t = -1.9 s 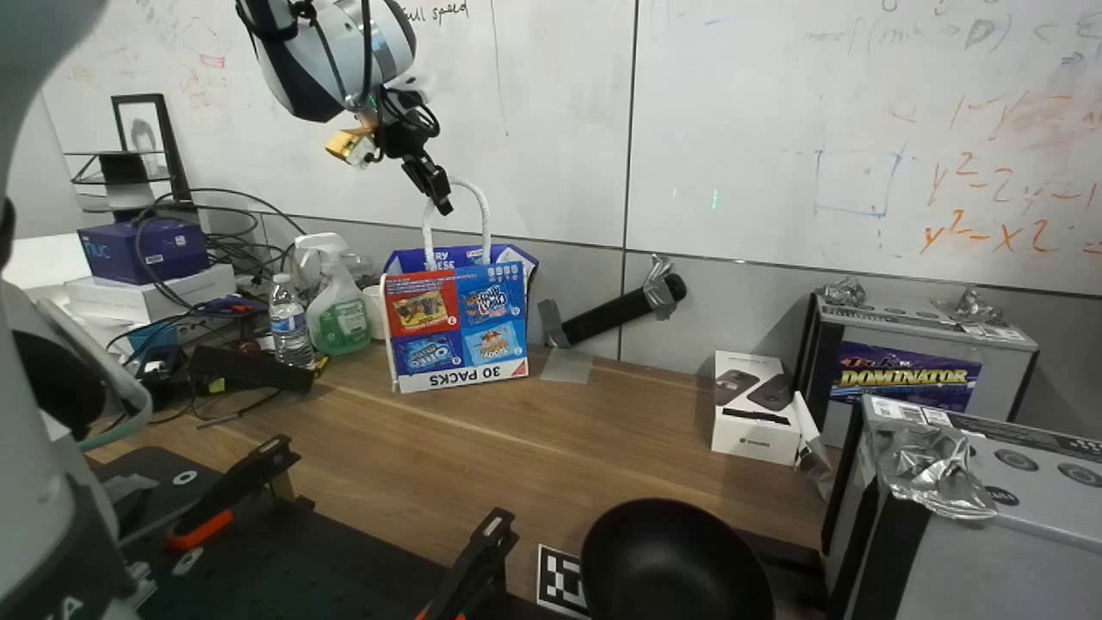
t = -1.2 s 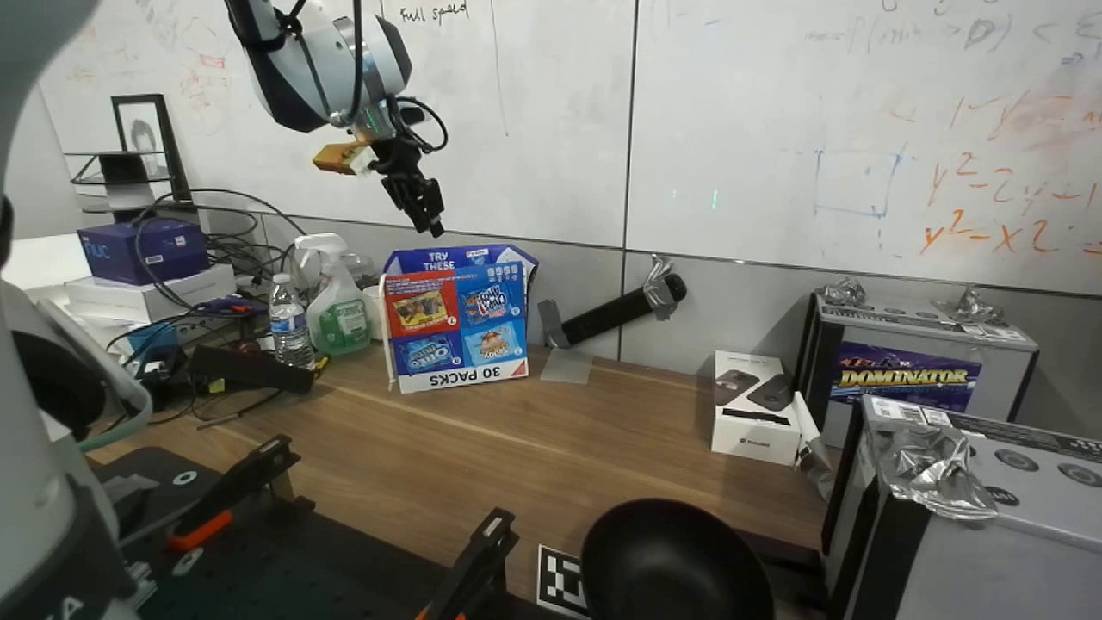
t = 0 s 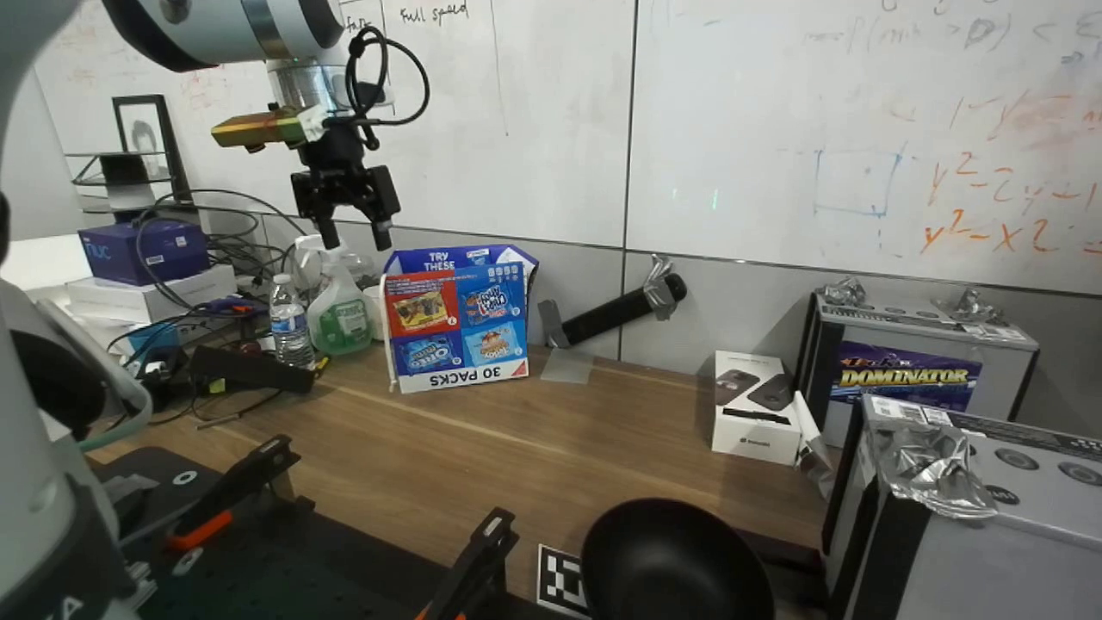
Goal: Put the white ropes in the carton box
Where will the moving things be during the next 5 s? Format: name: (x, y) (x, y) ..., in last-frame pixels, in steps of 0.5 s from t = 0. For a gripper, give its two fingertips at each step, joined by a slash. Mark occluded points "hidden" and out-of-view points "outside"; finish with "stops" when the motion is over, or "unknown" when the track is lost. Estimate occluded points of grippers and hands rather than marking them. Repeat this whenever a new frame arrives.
gripper: (384, 249)/(336, 249) (386, 289)/(329, 289) (384, 327)/(323, 326) (377, 355)/(316, 352) (371, 348)/(310, 345) (372, 335)/(311, 335) (390, 333)/(333, 335) (402, 334)/(347, 336) (399, 334)/(344, 337) (399, 334)/(344, 338) (386, 341)/(360, 343)

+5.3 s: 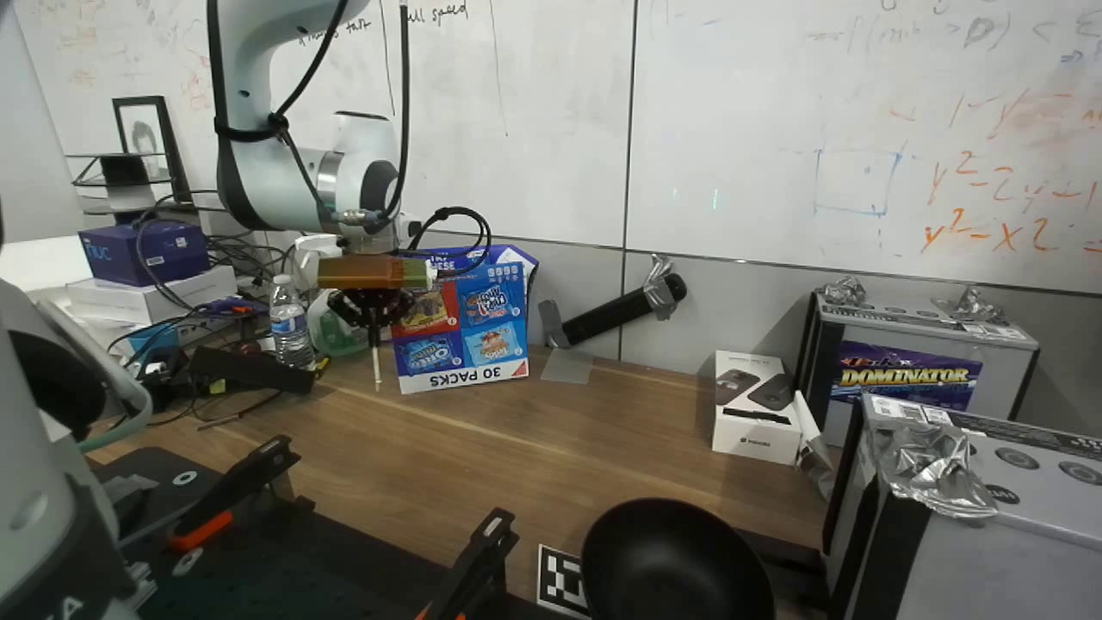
thin white rope: (375, 336) (380, 320) (385, 304) (389, 288) (394, 268) (404, 253) (414, 254) hidden hidden hidden hidden
gripper: (376, 344)/(372, 344) (380, 341)/(378, 341) (383, 301)/(381, 301) (381, 264)/(379, 264) (382, 237)/(381, 238) (395, 217)/(393, 218) (410, 219)/(408, 221) (402, 221)/(392, 227) (425, 214)/(391, 232) (443, 213)/(402, 232) (446, 215)/(401, 223)

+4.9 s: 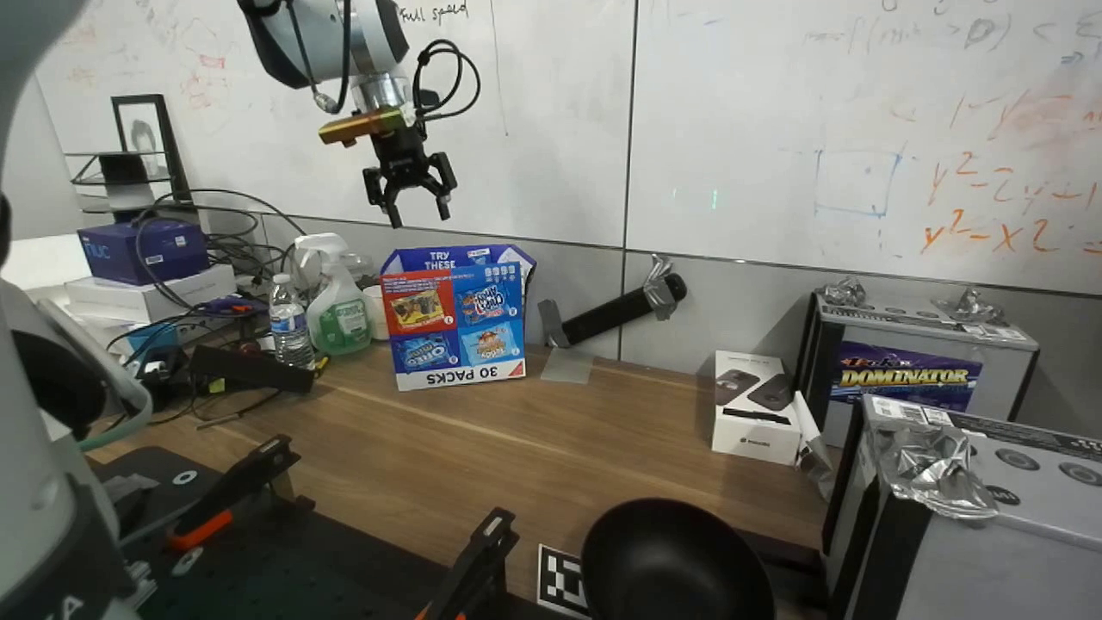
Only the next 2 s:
gripper: (445, 219)/(401, 228) (456, 160)/(405, 171) (482, 83)/(420, 105) (526, 2)/(433, 28) (519, 20)/(414, 33)

